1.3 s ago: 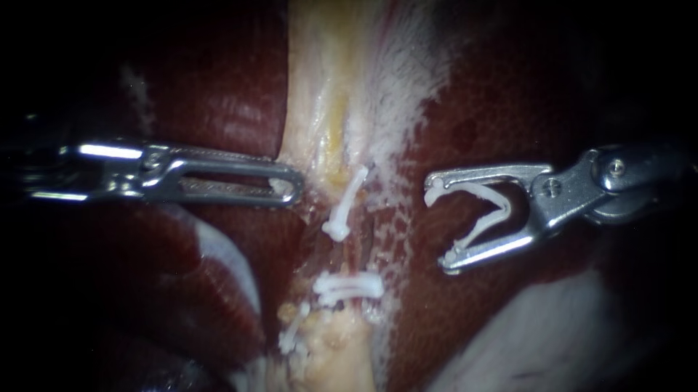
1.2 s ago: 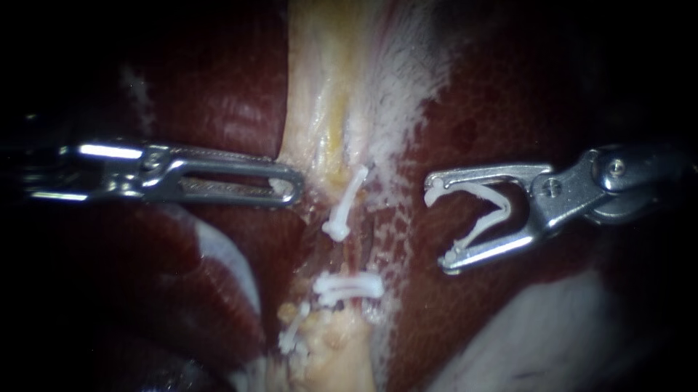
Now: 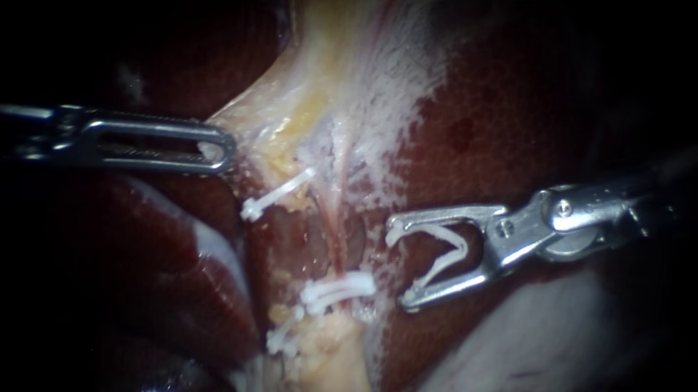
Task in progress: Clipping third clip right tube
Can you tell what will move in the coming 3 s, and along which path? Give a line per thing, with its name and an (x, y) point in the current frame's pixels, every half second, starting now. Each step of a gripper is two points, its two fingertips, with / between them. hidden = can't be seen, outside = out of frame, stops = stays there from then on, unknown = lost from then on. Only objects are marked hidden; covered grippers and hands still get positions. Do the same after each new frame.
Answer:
white surgical clip: (431, 255) (400, 255) (379, 253) (363, 253) (349, 253) (340, 256) (333, 260)
white closed surgical clip: (277, 195) (267, 199) (267, 205) (267, 210) stops
pale yellow gallbladder tissue: (305, 111) (298, 113) (295, 116) stops
left gripper: (234, 154)/(230, 144) (222, 157)/(218, 147) (221, 166)/(217, 156) (219, 173)/(215, 162) stops
right gripper: (389, 224)/(404, 306) (360, 226)/(373, 302) (340, 225)/(350, 300) (325, 226)/(333, 299) (311, 230)/(319, 298) (302, 239)/(306, 292) (298, 251)/(296, 283)

